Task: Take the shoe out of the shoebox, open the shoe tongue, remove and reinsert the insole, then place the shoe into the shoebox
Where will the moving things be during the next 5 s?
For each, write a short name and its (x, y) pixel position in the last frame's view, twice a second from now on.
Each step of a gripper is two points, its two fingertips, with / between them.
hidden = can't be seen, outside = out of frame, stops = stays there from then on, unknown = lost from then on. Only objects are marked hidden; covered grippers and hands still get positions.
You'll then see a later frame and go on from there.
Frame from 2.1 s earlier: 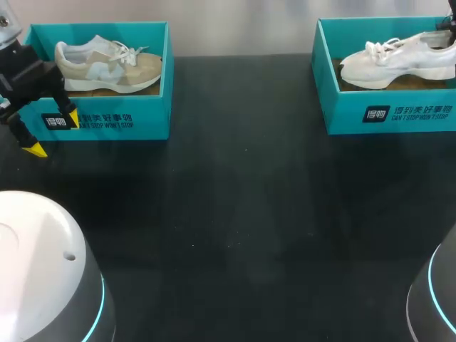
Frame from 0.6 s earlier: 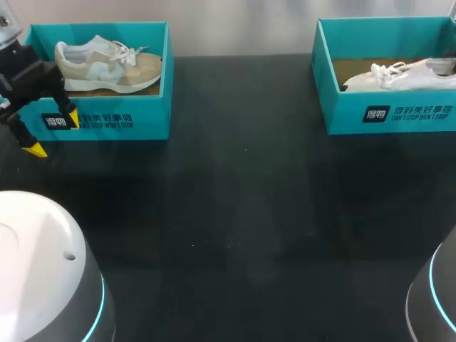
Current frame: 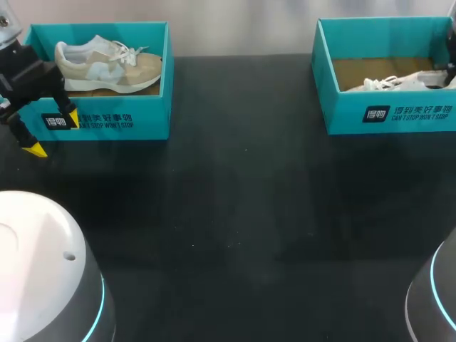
robot's left gripper: (74, 134)/(47, 160) (74, 134)/(47, 160) (74, 134)/(47, 160) (74, 134)/(47, 160) (74, 134)/(47, 160) (74, 134)/(47, 160) (74, 134)/(47, 160) (74, 134)/(47, 160) (74, 134)/(47, 160) (74, 134)/(47, 160) (53, 109)/(16, 129)
robot's right gripper: (452, 99)/outside (448, 105)/(454, 104) (449, 105)/(454, 104) (450, 105)/(455, 104) (443, 101)/outside (443, 84)/outside outside outside outside stops

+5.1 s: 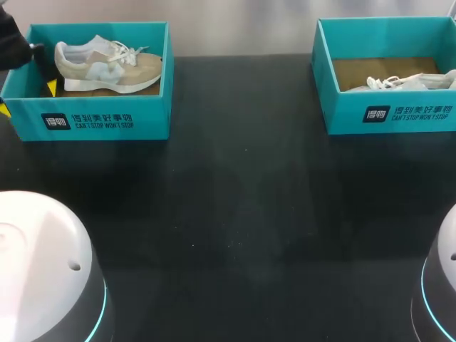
robot's left gripper: (51, 101)/(13, 119) (43, 76)/(3, 88) (46, 74)/(6, 84) (44, 58)/(6, 61) (45, 47)/(11, 48) (50, 43)/(16, 43) (59, 43)/(26, 41) (67, 50)/(34, 49) (72, 54)/(41, 55) (71, 61)/(46, 62) (74, 69)/(52, 69)

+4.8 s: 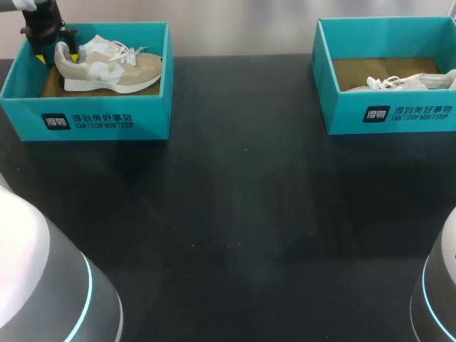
beige and white sneaker: (106, 67) (106, 67) (105, 66) (102, 60) (97, 51) (87, 32) (77, 10) (69, 0) (71, 7) (93, 38) (115, 68)
robot's left gripper: (74, 66)/(49, 66) (74, 73)/(53, 73) (73, 77)/(56, 77) (64, 76)/(57, 76) (54, 62)/(47, 62) (41, 41)/(34, 41) (22, 18)/(14, 18) (7, 2)/outside (5, 11)/outside (17, 36)/(7, 35) (43, 76)/(33, 76)

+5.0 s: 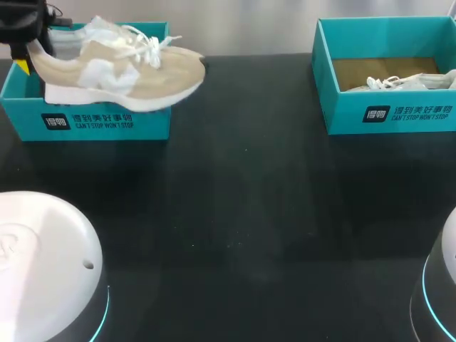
beige and white sneaker: (115, 68) (120, 78) (164, 118) (209, 157) (222, 172) (253, 200) (262, 214) (256, 229) (254, 227) stops
robot's left gripper: (43, 76)/(33, 76) (45, 84)/(34, 83) (82, 123)/(71, 122) (128, 157)/(118, 156) (136, 160)/(125, 159) (177, 189)/(167, 189) (189, 210)/(180, 210) (184, 228)/(176, 228) (186, 226)/(177, 226) (187, 228)/(179, 228) (191, 233)/(177, 233)

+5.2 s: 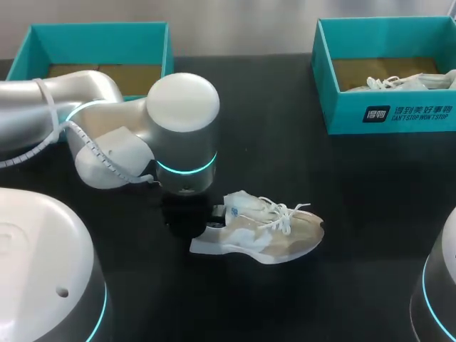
robot's left gripper: (199, 228)/(177, 229) (213, 212)/(173, 220) (196, 187)/(157, 209) (170, 181)/(132, 206) (138, 178)/(108, 214) (126, 178)/(108, 219) (118, 188)/(108, 226) (124, 197)/(117, 231) (140, 206)/(134, 239) (168, 206)/(161, 238) (174, 209)/(170, 239)

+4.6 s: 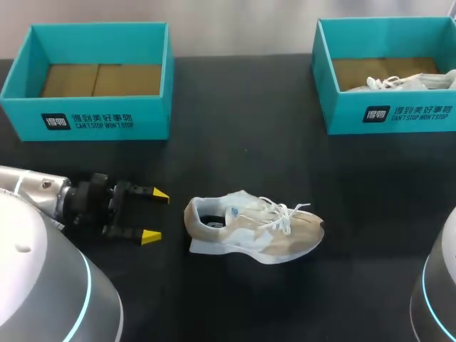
robot's left gripper: (168, 206)/(161, 238) (179, 211)/(175, 242) (192, 211)/(189, 241) (203, 214)/(198, 245) (209, 216)/(205, 247) (216, 218)/(212, 249) (220, 219)/(218, 250) stops
robot's right gripper: outside outside outside outside outside outside outside outside outside (438, 76)/outside (432, 81)/outside

